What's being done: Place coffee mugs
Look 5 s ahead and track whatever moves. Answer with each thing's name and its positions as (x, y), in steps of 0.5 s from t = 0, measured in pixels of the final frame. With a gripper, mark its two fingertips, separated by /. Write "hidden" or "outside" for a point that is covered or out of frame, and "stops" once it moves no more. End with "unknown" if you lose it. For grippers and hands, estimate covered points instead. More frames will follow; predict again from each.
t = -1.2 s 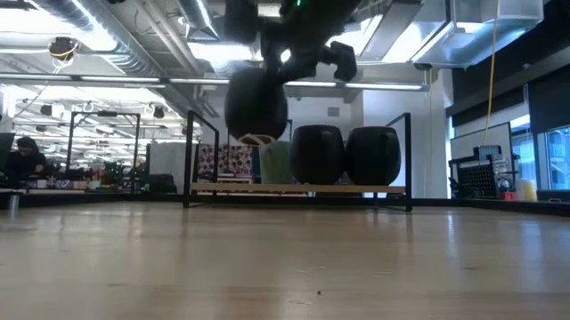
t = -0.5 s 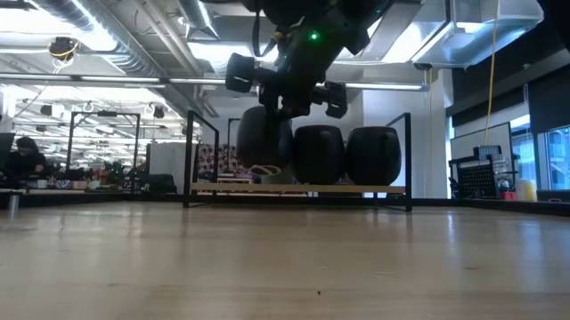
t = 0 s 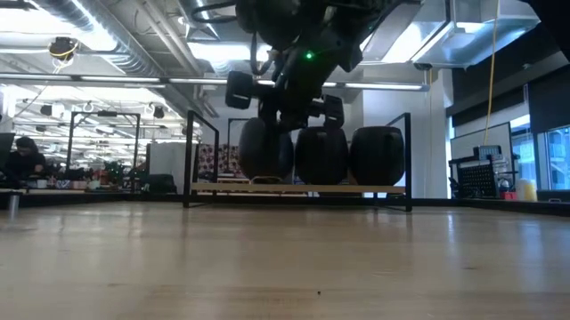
robot's left gripper: outside outside outside outside outside outside outside outside outside outside (117, 17)/(115, 16)
robot's right gripper: (269, 129)/(275, 130) (260, 134)/(275, 138) (255, 134)/(278, 140) (256, 91)/(277, 100) outside/(273, 3) outside outside outside (459, 32)/(458, 33) (445, 74)/(445, 74) (446, 86)/(446, 87)

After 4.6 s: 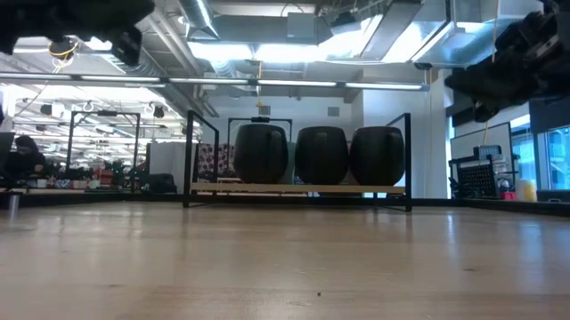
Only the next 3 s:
robot's left gripper: (154, 5)/(153, 3) (118, 28)/(116, 26) (124, 54)/(122, 53) stops

